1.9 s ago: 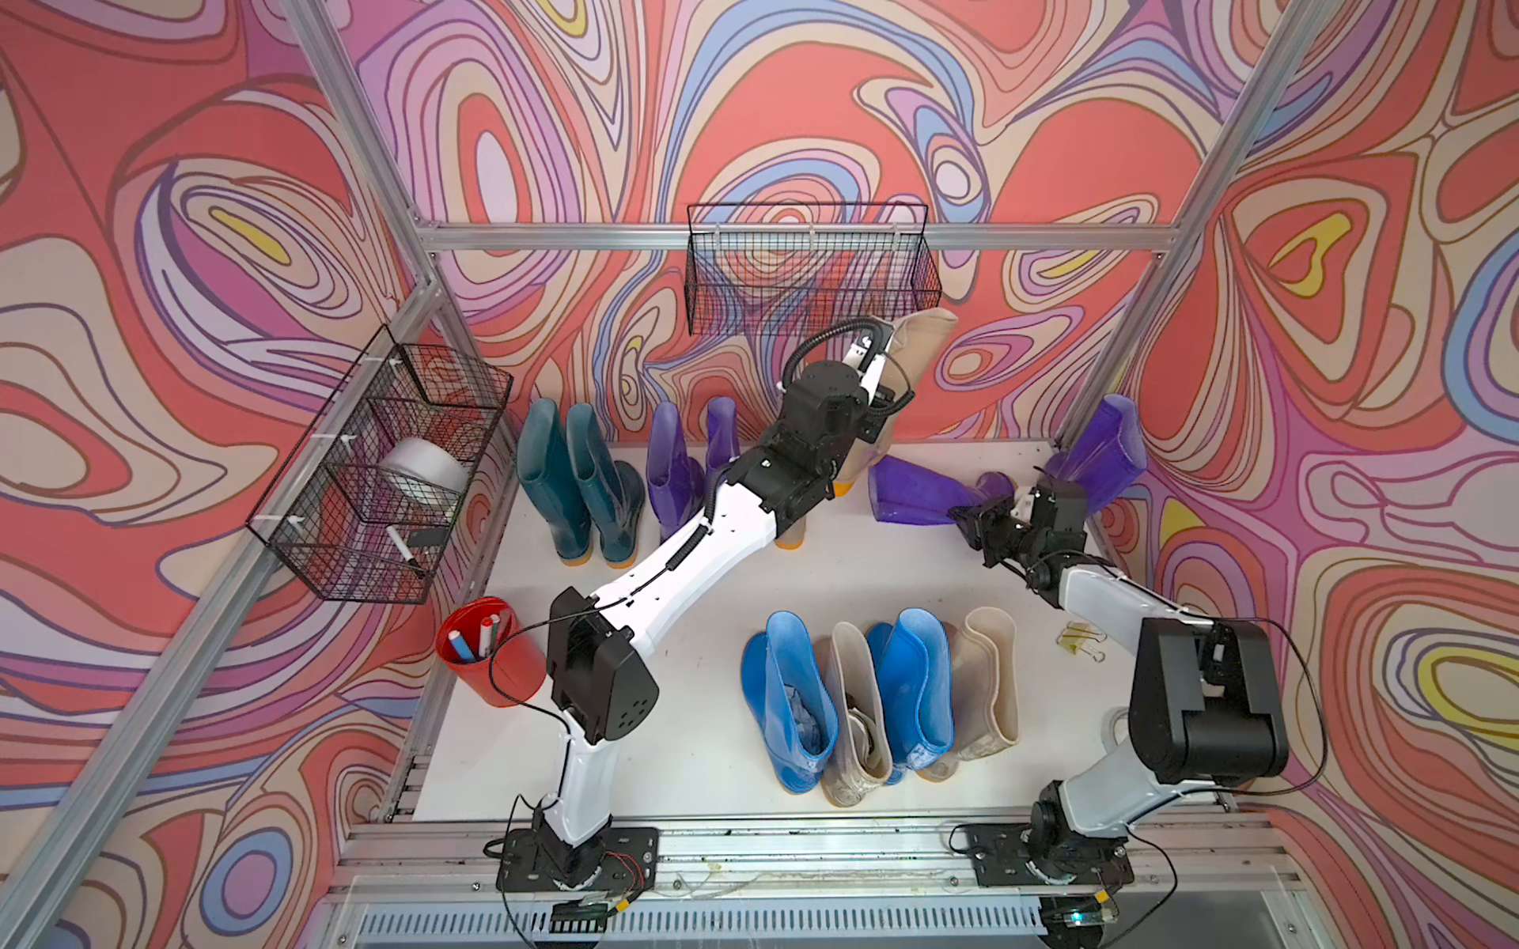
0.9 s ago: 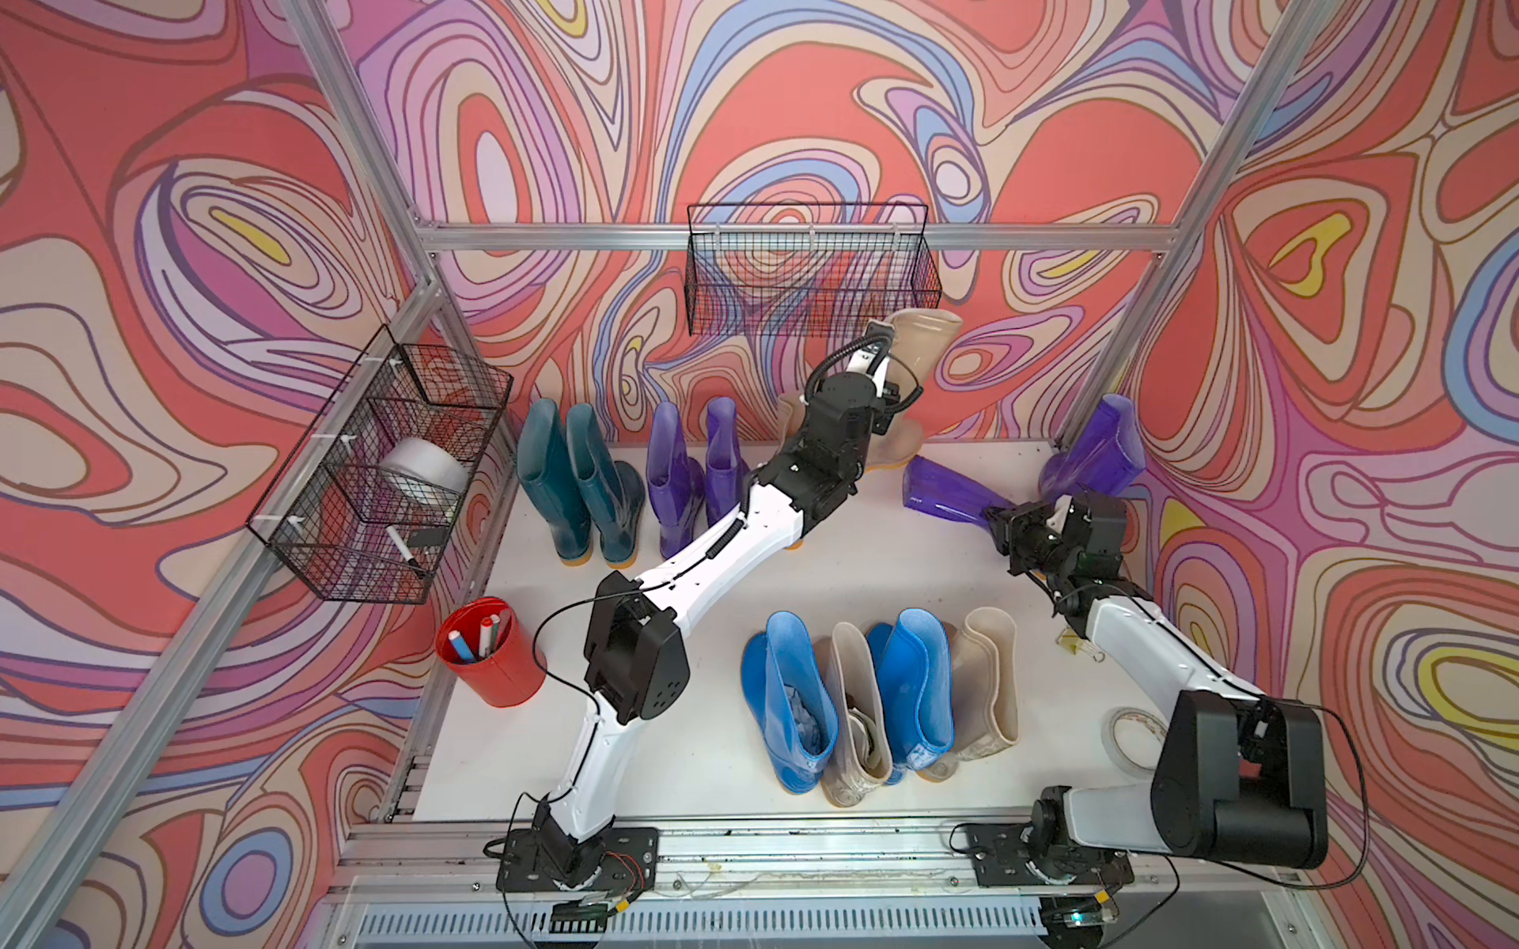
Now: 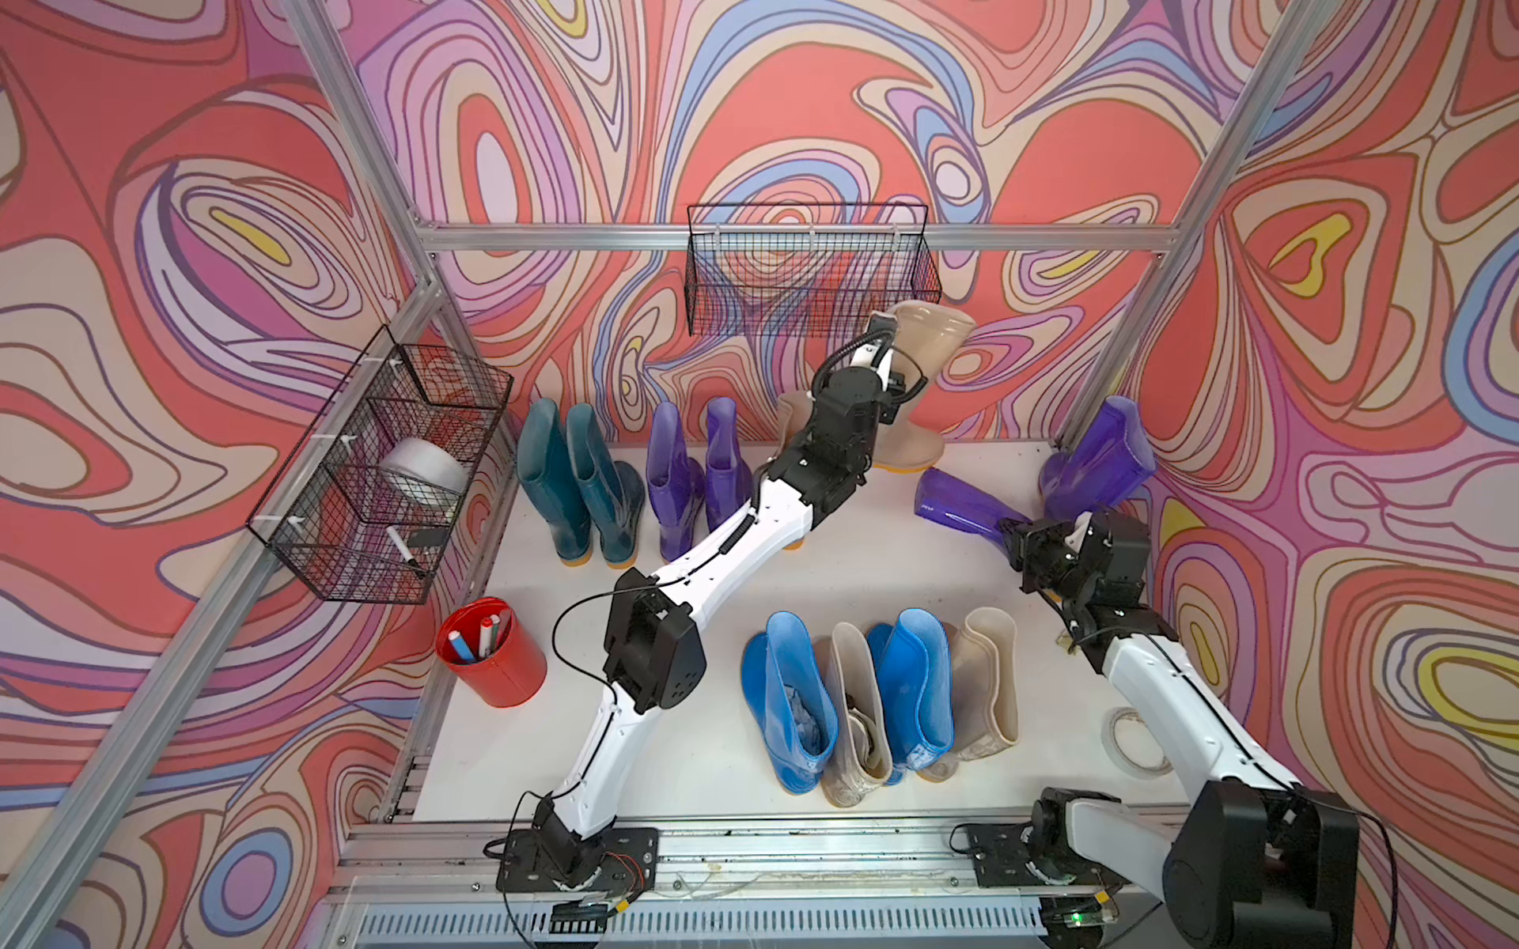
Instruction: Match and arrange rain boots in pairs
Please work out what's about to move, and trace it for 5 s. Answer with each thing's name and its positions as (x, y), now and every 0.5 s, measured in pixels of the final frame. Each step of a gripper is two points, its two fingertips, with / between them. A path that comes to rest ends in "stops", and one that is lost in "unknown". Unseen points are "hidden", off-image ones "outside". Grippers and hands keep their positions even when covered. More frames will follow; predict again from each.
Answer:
tall beige rain boot: (921, 387) (919, 375) (907, 390) (896, 405) (889, 418) (882, 430) (874, 444) (862, 460) (859, 463) (840, 482) (840, 482)
purple rain boot: (978, 510) (980, 496) (979, 478) (978, 464) (979, 471) (980, 478) stops
robot's left gripper: (872, 348)/(874, 348) (874, 341)/(875, 342) (872, 372)/(874, 373) (867, 377)/(869, 377) (865, 381)/(867, 382) (859, 413)/(861, 413) (861, 416)/(863, 416) (856, 433)/(857, 433) (850, 434)/(852, 435) (820, 439)/(861, 440) (818, 436)/(869, 440)
robot's right gripper: (1001, 519)/(1001, 522) (1012, 518)/(1011, 520) (1014, 487)/(1013, 489) (1000, 485)/(999, 487) (1000, 498)/(995, 504) (1004, 513)/(996, 521) stops

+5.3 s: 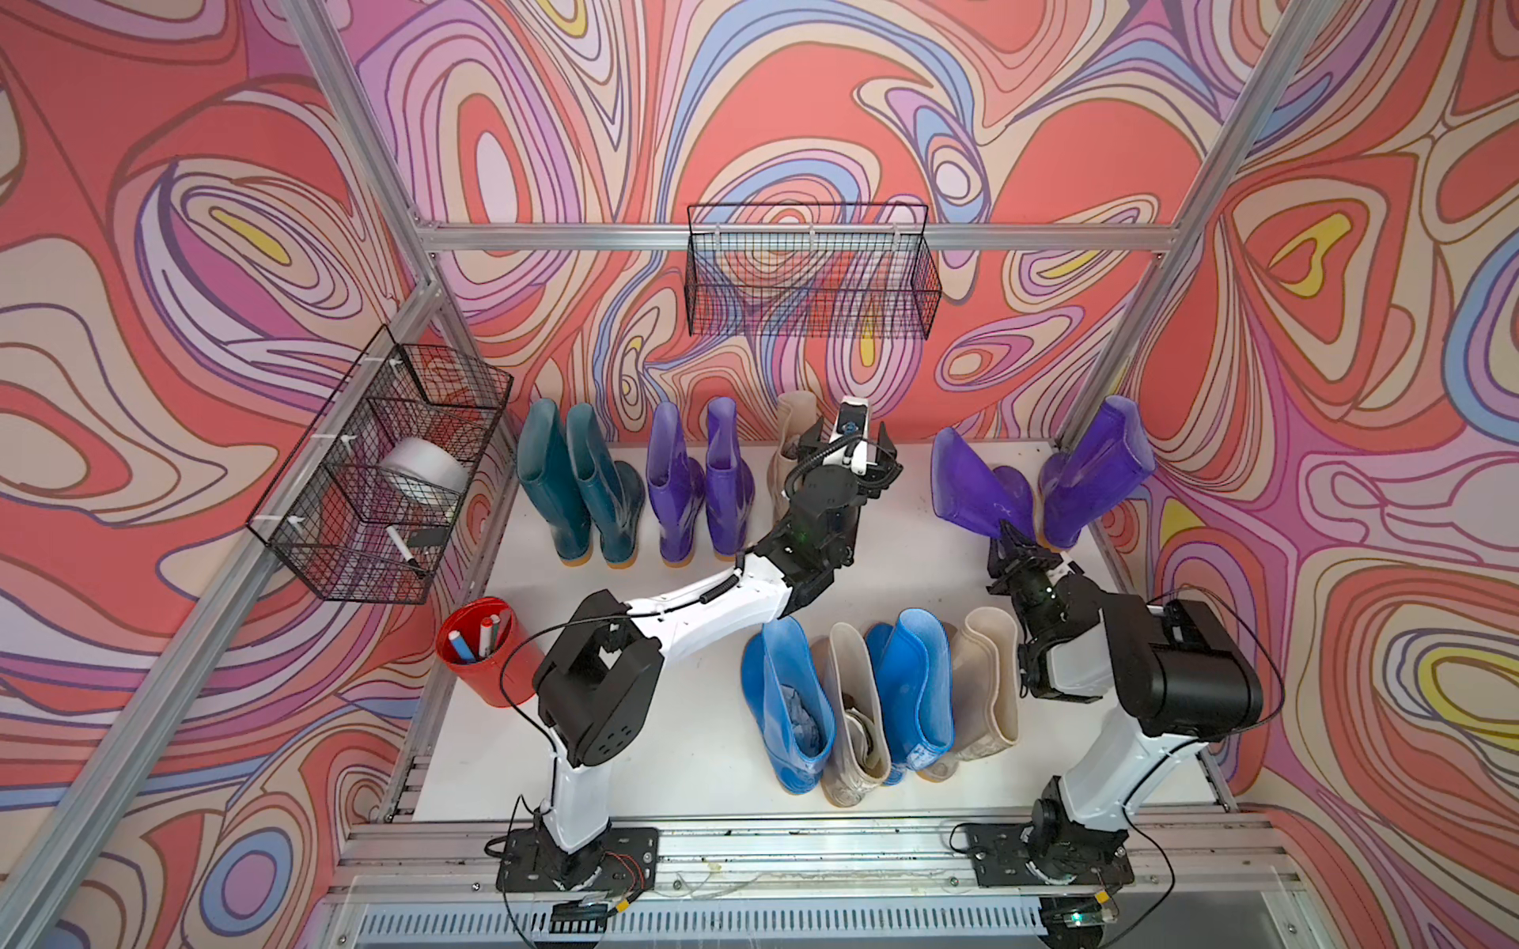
purple rain boot: (978, 489) (979, 484) (980, 476) (977, 475) (972, 479) (967, 483) (966, 485) (958, 487) (925, 489) stops
robot's left gripper: (828, 415)/(882, 424) (843, 379)/(898, 399) (880, 428)/(932, 451) (917, 458)/(966, 467) (913, 458)/(958, 457) (926, 463)/(964, 459) (949, 458)/(951, 457) stops
robot's right gripper: (1003, 521)/(994, 529) (1001, 521)/(992, 529) (1000, 500)/(993, 506) (995, 492)/(991, 496) (992, 491)/(989, 493) (989, 490)/(986, 492) (988, 490)/(982, 496) (980, 486)/(961, 505) (994, 447)/(1002, 465) (985, 503)/(1019, 511) (945, 509)/(983, 509)

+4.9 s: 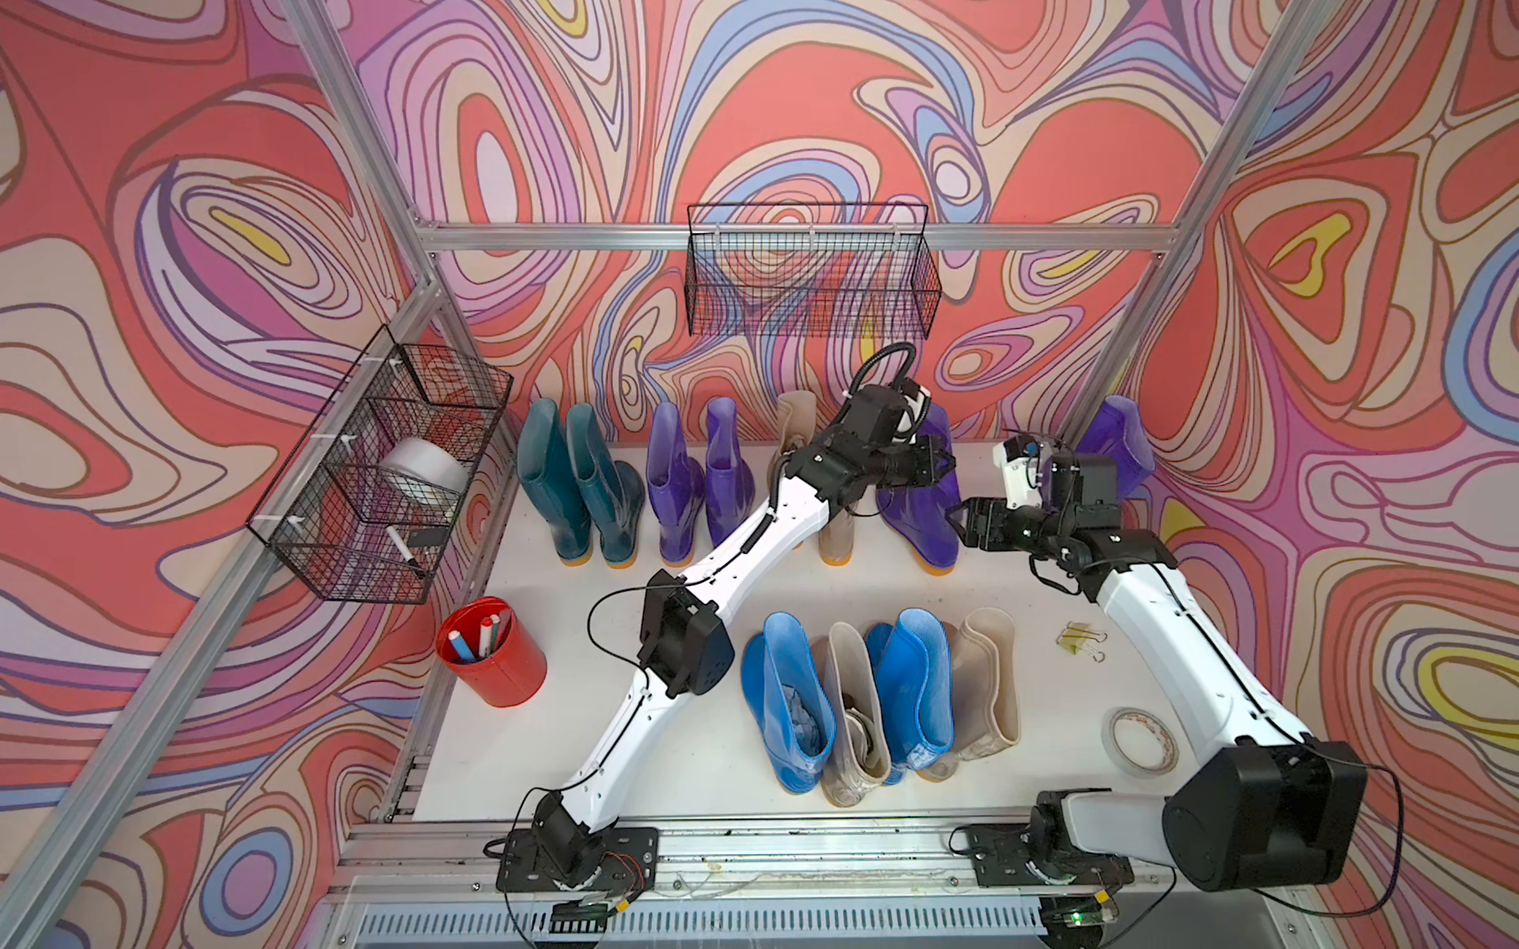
robot's left gripper: (952, 461)/(955, 461) (949, 459)/(951, 459) (936, 455)/(954, 454) (912, 416)/(942, 418) (862, 450)/(894, 454) (841, 459)/(874, 463) (836, 460)/(870, 465) (794, 480)/(832, 488) (792, 500)/(828, 510) (789, 532)/(823, 541) (790, 533)/(824, 543)
robot's right gripper: (947, 513)/(983, 514) (930, 497)/(955, 496) (935, 490)/(937, 490) (932, 488)/(934, 488) (917, 490)/(930, 491) (922, 478)/(947, 479) (951, 446)/(987, 448) (1029, 523)/(1085, 536) (1081, 546)/(1134, 573) (1083, 524)/(1134, 546) (1083, 477)/(1131, 493)

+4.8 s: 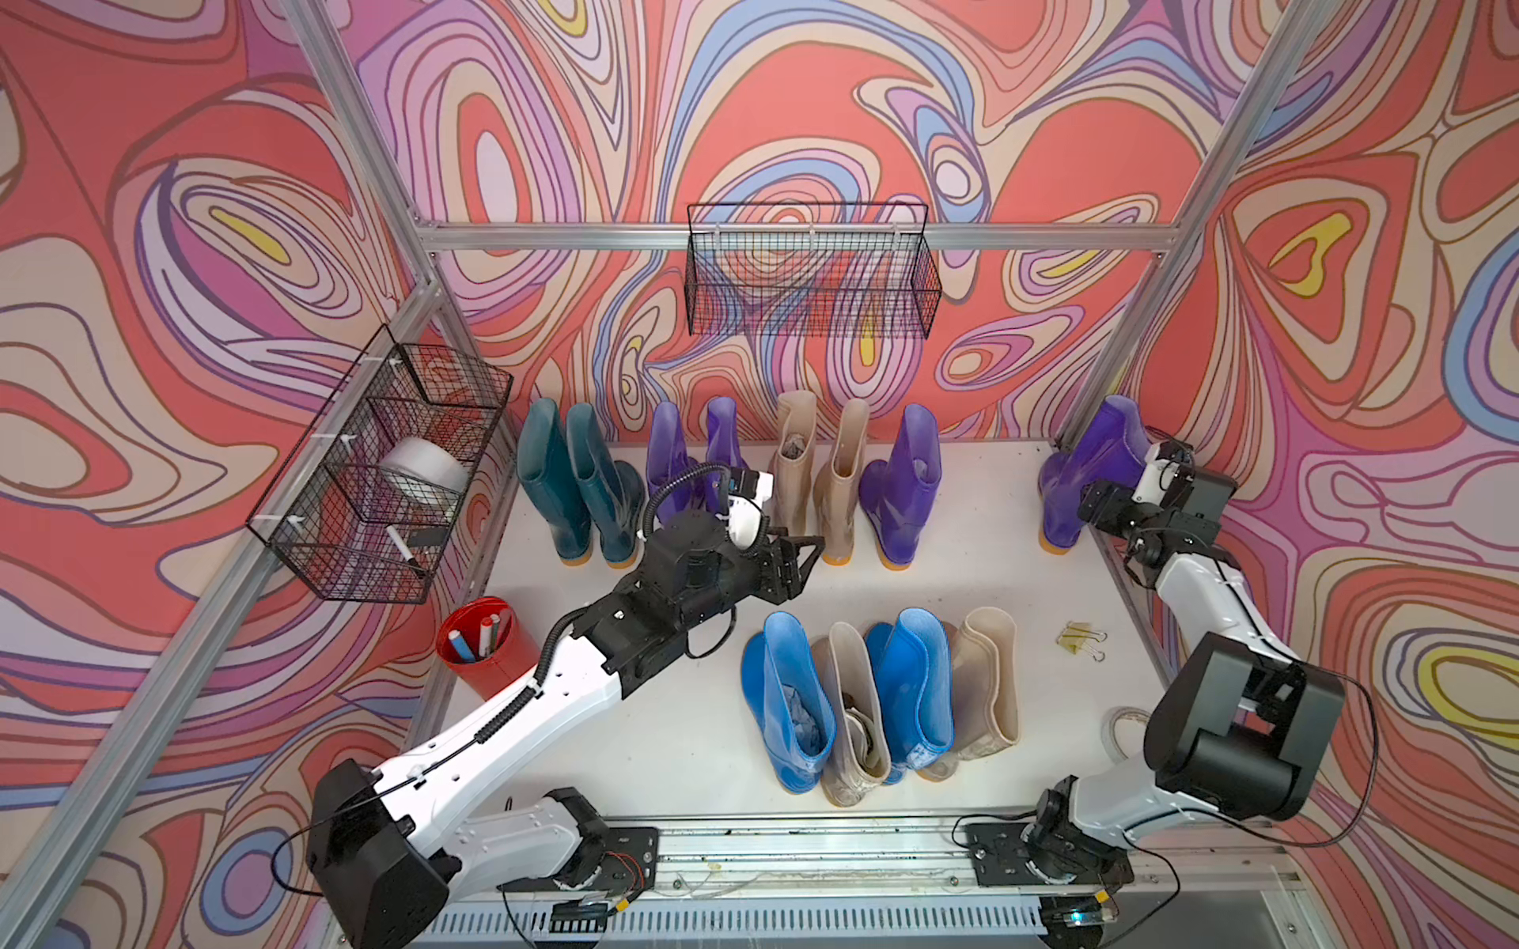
purple rain boot: (1092, 470) (1087, 470) (1080, 467) (1026, 466) (984, 466) (957, 467) (954, 465) (956, 475) (957, 484) stops
robot's left gripper: (789, 533)/(823, 542) (794, 538)/(826, 546) (790, 535)/(820, 542) (779, 532)/(810, 539) (776, 537)/(807, 544) (772, 535)/(804, 541) (756, 533)/(793, 543) (738, 536)/(778, 547) stops
robot's right gripper: (1084, 489)/(1134, 507) (1080, 466)/(1123, 479) (1081, 470)/(1087, 472) (1031, 467)/(1035, 468) (966, 460)/(969, 461) (944, 466)/(947, 467) (940, 466)/(953, 468) (942, 466)/(961, 469) (943, 459)/(967, 461) stops

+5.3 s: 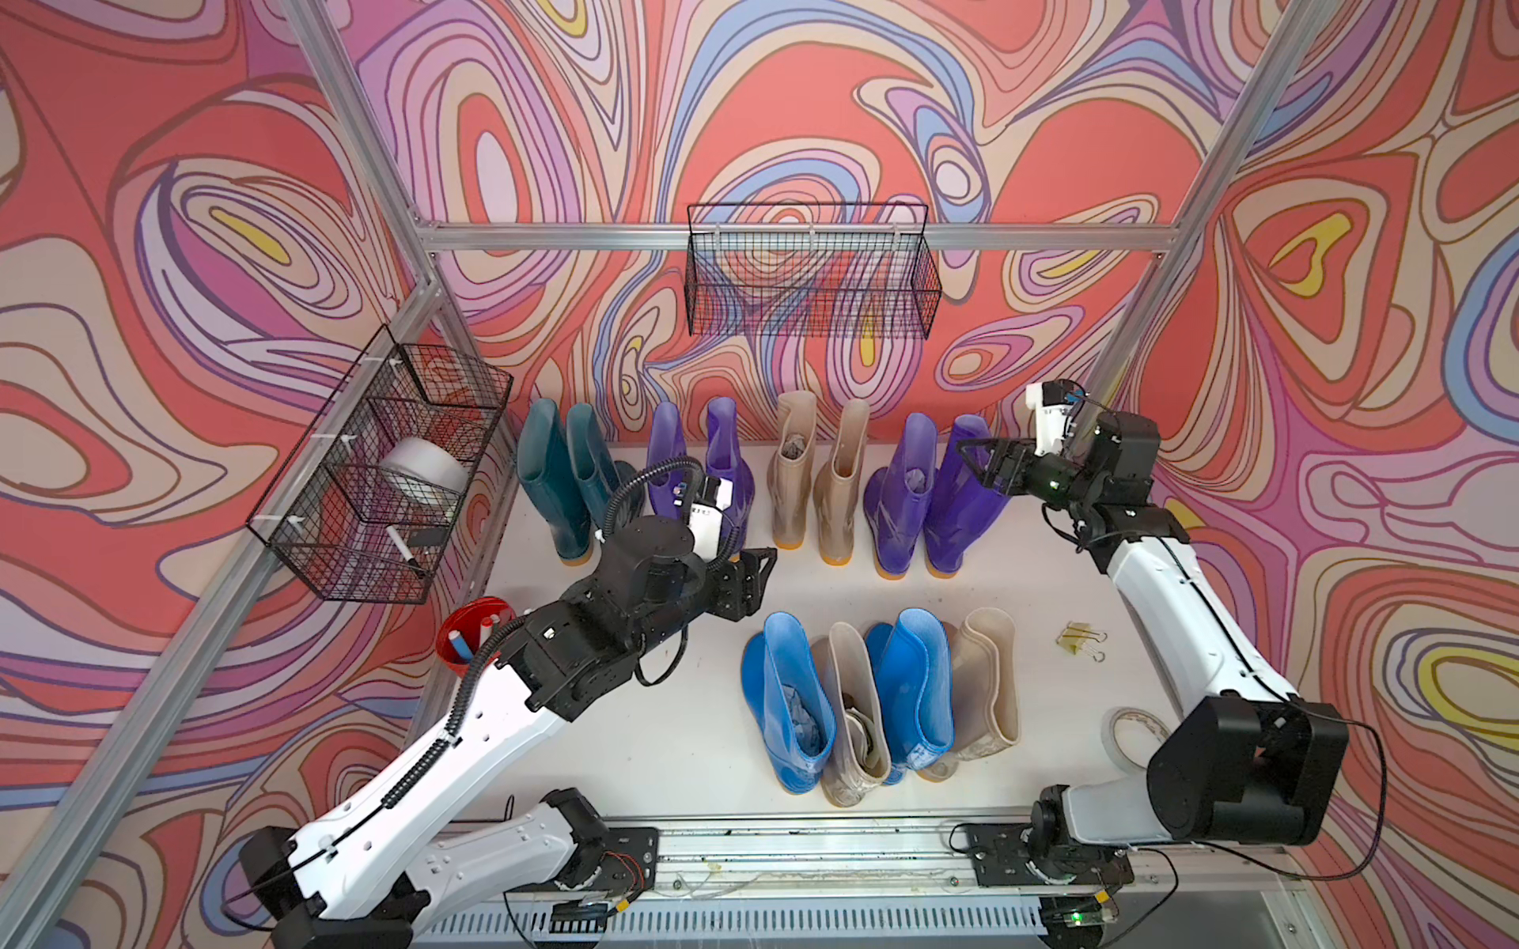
blue rain boot: (788, 700) (788, 700) (788, 700) (788, 700) (789, 700) (790, 702) (787, 701) (783, 701) (777, 697) (757, 683) (738, 668)
robot's left gripper: (732, 543)/(775, 554) (724, 549)/(768, 560) (702, 583)/(750, 591) (729, 626)/(784, 635) (748, 631)/(806, 640) (758, 633)/(814, 644) (757, 634)/(817, 644) (774, 631)/(799, 636) (768, 612)/(770, 613) (743, 566)/(746, 566) (735, 579)/(737, 580)
robot's right gripper: (956, 444)/(984, 445) (972, 441)/(1005, 443) (990, 493)/(1028, 496) (988, 528)/(1027, 532) (986, 535)/(1025, 540) stops

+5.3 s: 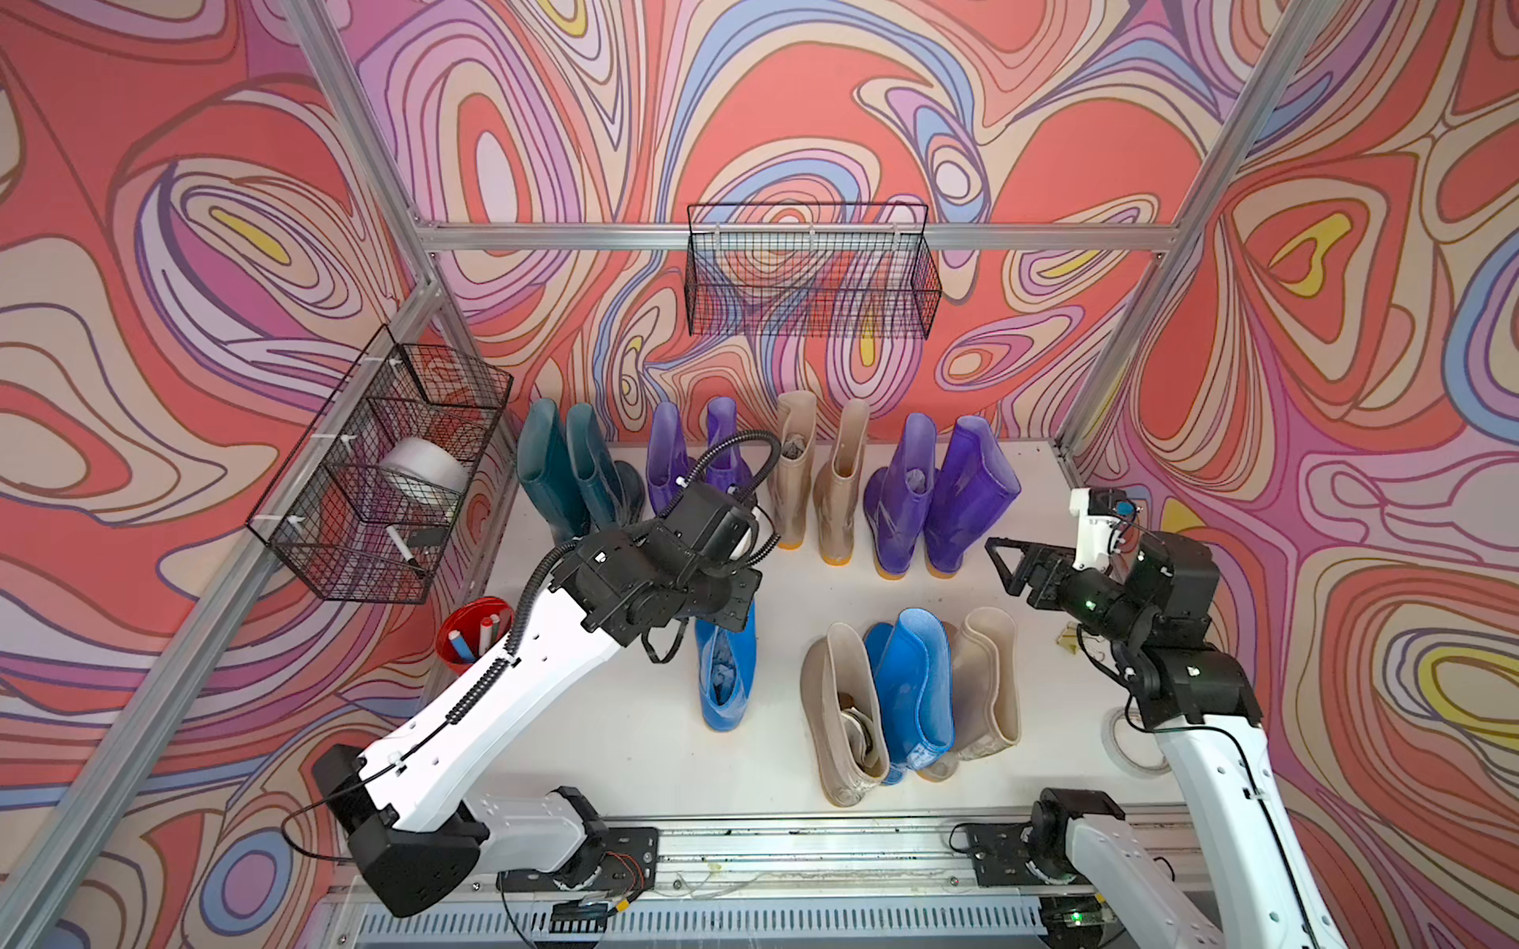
wide beige rain boot: (976, 690) (976, 690) (976, 690) (976, 690) (976, 690) (976, 690) (976, 690) (976, 690) (979, 690) (1007, 667) (1028, 650)
robot's left gripper: (739, 588)/(741, 589) (745, 580)/(747, 581) (734, 559)/(772, 573) (724, 516)/(775, 533) (745, 555)/(793, 571) (775, 590)/(824, 610) (775, 592)/(824, 611) (773, 588)/(823, 608) (775, 586)/(825, 606) (771, 583)/(821, 603) (763, 580)/(815, 601)
robot's right gripper: (988, 542)/(1026, 548) (988, 543)/(1027, 549) (989, 543)/(1029, 549) (1007, 563)/(1054, 571) (1014, 614)/(1054, 622) (997, 648)/(1032, 660) (988, 650)/(1017, 663) (982, 646)/(1008, 657) (978, 656)/(989, 660) (1015, 640)/(1018, 641) (1046, 605)/(1050, 606)

